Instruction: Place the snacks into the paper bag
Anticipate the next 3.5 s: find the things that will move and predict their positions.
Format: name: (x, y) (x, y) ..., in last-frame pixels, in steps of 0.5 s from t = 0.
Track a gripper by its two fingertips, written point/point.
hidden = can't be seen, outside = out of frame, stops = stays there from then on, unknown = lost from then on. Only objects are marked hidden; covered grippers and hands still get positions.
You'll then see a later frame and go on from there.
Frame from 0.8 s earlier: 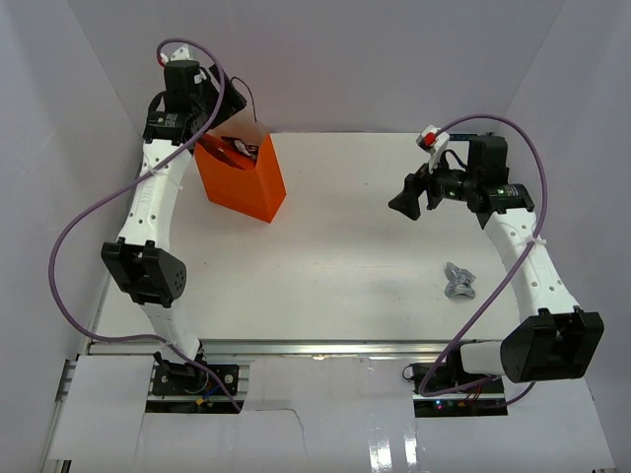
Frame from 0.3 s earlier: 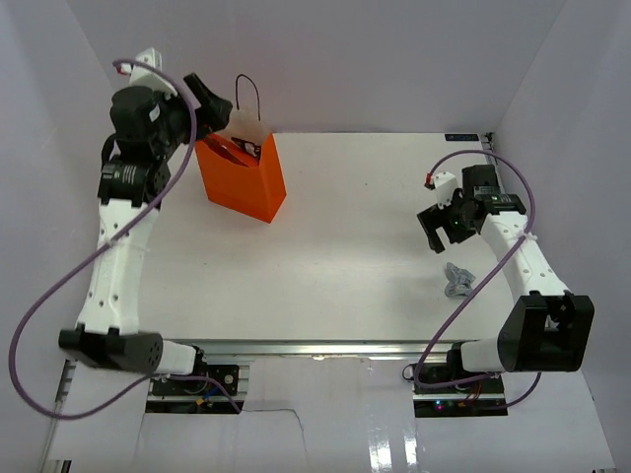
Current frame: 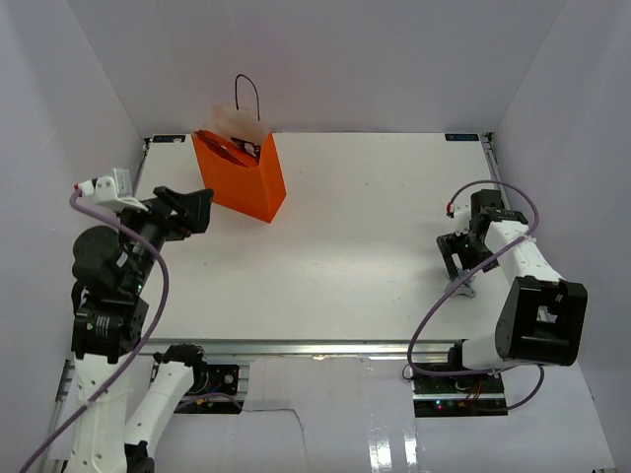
crumpled silver-grey snack packet: (459, 281) (457, 278) (378, 173) (268, 129) (246, 143) (247, 151) stops
robot's left gripper: (177, 192)/(210, 187) (193, 215)/(222, 205) (197, 222)/(224, 211) (202, 227)/(227, 215) (200, 228)/(224, 213) (204, 200)/(229, 184) (213, 212)/(241, 203) (213, 213)/(241, 208)
robot's right gripper: (451, 279)/(482, 270) (450, 280)/(455, 280) (380, 184)/(384, 180) (251, 121)/(255, 116) (232, 136)/(254, 114) (272, 125)/(296, 101) (423, 185)/(457, 177) (445, 199)/(484, 194)

